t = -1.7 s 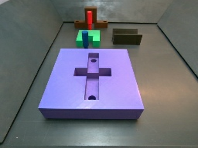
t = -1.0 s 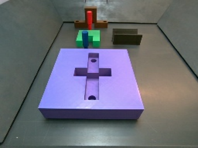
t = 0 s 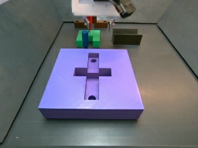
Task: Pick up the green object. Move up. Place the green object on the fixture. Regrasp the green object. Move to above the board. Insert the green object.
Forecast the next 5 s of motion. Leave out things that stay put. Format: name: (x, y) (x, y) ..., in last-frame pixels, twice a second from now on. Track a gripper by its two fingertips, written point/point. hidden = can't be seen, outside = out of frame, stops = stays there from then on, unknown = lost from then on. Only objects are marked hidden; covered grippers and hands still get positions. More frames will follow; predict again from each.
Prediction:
green U-shaped block: (88, 38) (88, 38) (88, 38) (89, 38) (89, 38) (90, 38) (91, 37) (91, 31) (95, 25) (103, 21) (112, 18)
gripper: (109, 32)/(90, 32) (108, 37)/(89, 37) (107, 41)/(88, 41) (107, 44)/(88, 43) (101, 44)/(93, 43) (103, 44)/(94, 44) (103, 42)/(94, 42) (104, 36)/(96, 36) (105, 32)/(96, 32) (117, 24)/(108, 24) (128, 19)/(118, 19)

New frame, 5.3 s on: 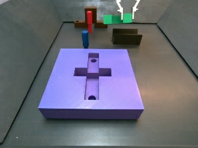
green U-shaped block: (118, 19) (122, 18) (125, 19) (128, 25) (128, 28) (127, 31) stops
gripper: (133, 19)/(122, 19) (137, 17)/(127, 17) (140, 15)/(130, 15) (143, 22)/(134, 23) (142, 25)/(133, 26) (147, 25)/(127, 27) (153, 16)/(132, 17) (155, 11)/(136, 12) (158, 5)/(139, 7) (160, 2)/(140, 6) (162, 4)/(140, 8)

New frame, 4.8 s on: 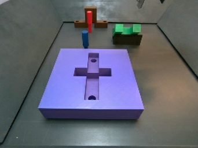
green U-shaped block: (127, 31) (127, 31) (127, 31) (127, 31) (127, 31) (127, 31) (127, 31) (128, 30) (129, 28) (132, 18) (135, 6)
gripper: (161, 1)/(139, 6) (164, 9)/(141, 11) (162, 12)/(139, 14) (154, 21)/(133, 21) (150, 26)/(130, 25) (146, 31)/(127, 28) (140, 31)/(132, 30) (141, 30)/(133, 28) (142, 31)/(133, 29) (143, 27)/(134, 26) outside

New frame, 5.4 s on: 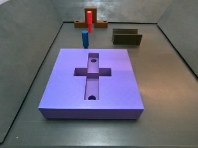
green U-shaped block: hidden hidden hidden hidden (88, 0) (86, 4) (87, 21) (89, 37) (93, 46) (96, 55) (93, 57)
gripper: outside outside outside outside outside outside (114, 9)/(96, 9) (113, 38)/(97, 37) (120, 47)/(105, 46) (118, 50)/(103, 49) (115, 53)/(100, 52)

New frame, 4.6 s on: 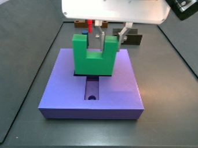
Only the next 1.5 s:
green U-shaped block: (95, 55) (93, 57) (94, 62) (94, 68)
gripper: (116, 50)/(101, 50) (115, 53)/(100, 52) (117, 56)/(102, 55) (115, 65)/(101, 64)

